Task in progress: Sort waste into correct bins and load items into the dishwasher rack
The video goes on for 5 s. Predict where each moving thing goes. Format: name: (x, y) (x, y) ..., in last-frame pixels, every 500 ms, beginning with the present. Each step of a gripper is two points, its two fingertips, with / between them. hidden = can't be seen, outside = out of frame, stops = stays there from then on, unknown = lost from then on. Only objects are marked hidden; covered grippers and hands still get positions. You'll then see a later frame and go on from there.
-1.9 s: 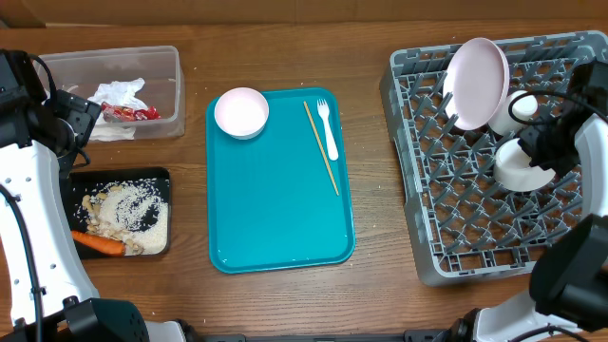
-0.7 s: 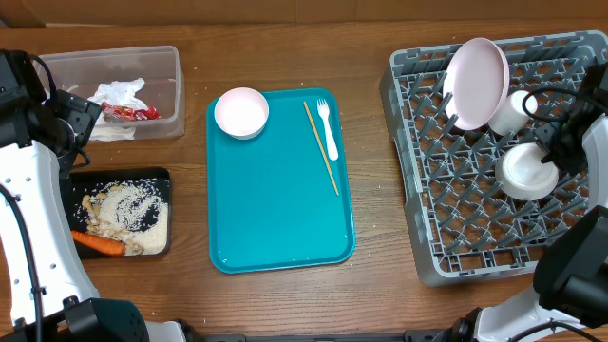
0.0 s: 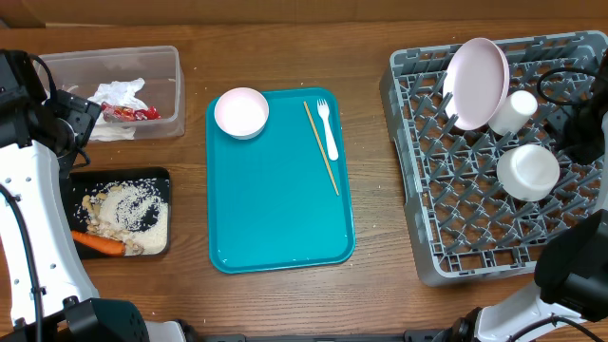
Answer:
pink bowl: (241, 113) (241, 113) (241, 113) (241, 113) (258, 139) (276, 149) (276, 149) (276, 149) (293, 145) (383, 119) (472, 94)
robot's right gripper: (552, 143)/(565, 154) (391, 92)/(415, 102) (255, 108)/(288, 109) (250, 133)/(278, 134) (296, 143)/(312, 144) (258, 129)/(279, 124) (252, 166)/(269, 158) (252, 173)/(267, 166) (259, 174)/(264, 172) (267, 160)/(267, 160) (418, 78)/(419, 78)

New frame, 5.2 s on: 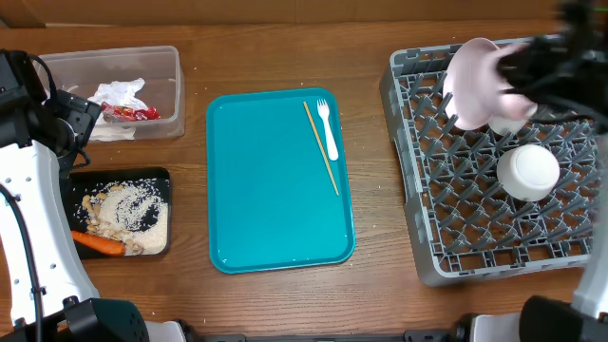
white bowl: (528, 173) (528, 173) (528, 173) (525, 173) (521, 173) (518, 173) stops
pink bowl: (508, 84) (589, 95) (601, 108) (599, 126) (596, 144) (594, 161) (589, 187) stops
pink plate: (476, 84) (476, 84) (476, 84) (483, 80) (490, 76) (497, 72) (504, 69) stops
white cup: (513, 113) (513, 113) (513, 113) (517, 114) (521, 114) (525, 115) stops
robot's right gripper: (501, 70)/(501, 70) outside outside (603, 102)/(603, 103) outside outside outside outside outside (606, 197)/(606, 197) outside

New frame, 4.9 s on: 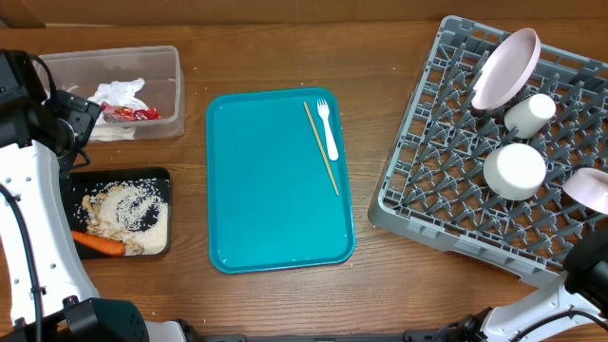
white bowl: (515, 172) (515, 172) (515, 172) (515, 172) (515, 172) (515, 172) (532, 169) (538, 165) (531, 161) stops
pink bowl: (590, 191) (589, 194) (586, 198) (587, 199) (587, 199) (587, 199) (600, 188) (605, 179) (601, 174) (599, 167) (597, 159)
grey dishwasher rack: (516, 159) (516, 159) (516, 159) (516, 159) (516, 159) (516, 159) (528, 155) (530, 151) (524, 148) (520, 146) (515, 144)
pink plate: (505, 68) (505, 68) (505, 68) (505, 68) (505, 68) (505, 68) (512, 68) (512, 65) (505, 63) (496, 63) (487, 63)
white cup: (530, 116) (530, 116) (530, 116) hidden (530, 116) (530, 116) (539, 112) (540, 107) (533, 104) (527, 102) (520, 100)
robot's right gripper: outside (606, 192)/(606, 192) (596, 195)/(597, 195) (414, 130)/(457, 142) (374, 156)/(406, 162) (390, 176)/(403, 179) (407, 195)/(417, 197) (428, 168)/(435, 169) (397, 193)/(404, 191) (409, 198)/(427, 197) (423, 184)/(442, 186)

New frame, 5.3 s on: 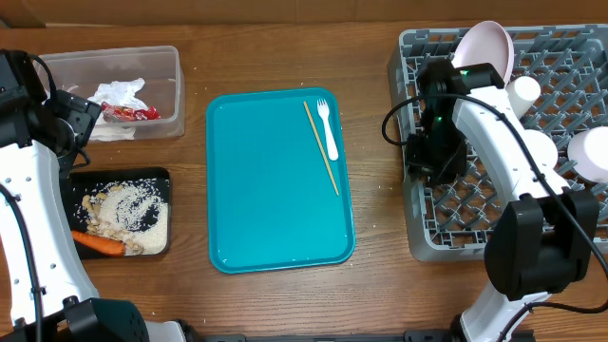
pink plate: (482, 64) (482, 64) (479, 66) stops
robot's right gripper: (417, 187)/(433, 189) (409, 199)/(409, 199) (422, 212)/(422, 212) (427, 205)/(428, 205) (386, 131)/(392, 131) (412, 109)/(416, 110) (403, 94)/(403, 94) (395, 107)/(395, 107) (391, 115)/(398, 115) (325, 148)/(351, 140) (342, 168)/(353, 166)

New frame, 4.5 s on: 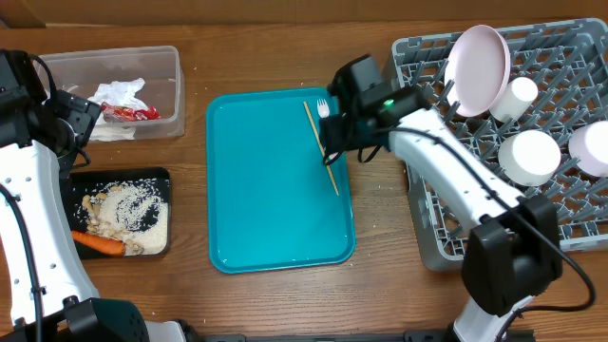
teal tray: (279, 180) (279, 180) (279, 180) (282, 178) (284, 177) (288, 172) stops
white plastic fork: (328, 129) (328, 129) (328, 129) (330, 128) (332, 127) (337, 123) stops
wooden chopstick: (321, 148) (321, 148) (321, 148) (323, 146) (325, 145) (330, 142) stops
robot's right gripper: (325, 148)/(351, 140) (342, 168)/(353, 166) (344, 172)/(350, 170) (349, 169)/(352, 169) (351, 169)/(354, 169) (356, 165)/(359, 165) (355, 168)/(370, 166) (339, 147)/(379, 142) (384, 135)/(440, 141) (385, 129)/(440, 137) (385, 129)/(440, 137)

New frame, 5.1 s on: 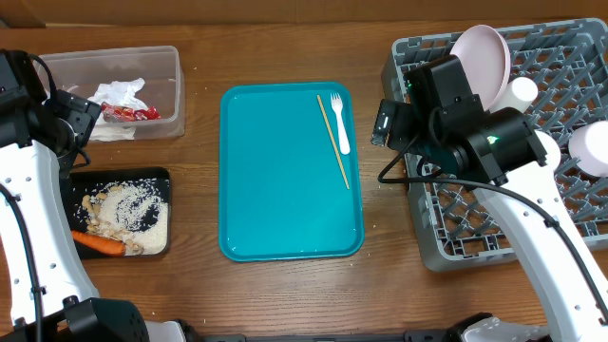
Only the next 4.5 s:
wooden chopstick: (333, 142) (333, 142) (333, 142) (333, 142) (333, 142) (333, 142) (333, 142) (333, 142) (317, 145) (308, 148)
robot's right gripper: (385, 129)/(440, 137) (385, 129)/(440, 137) (385, 129)/(440, 137) (385, 129)/(440, 137) (375, 115)/(428, 126) (307, 113)/(350, 111) (311, 151)/(342, 146) (315, 156)/(342, 151) (314, 163)/(322, 162) (319, 173)/(319, 173)

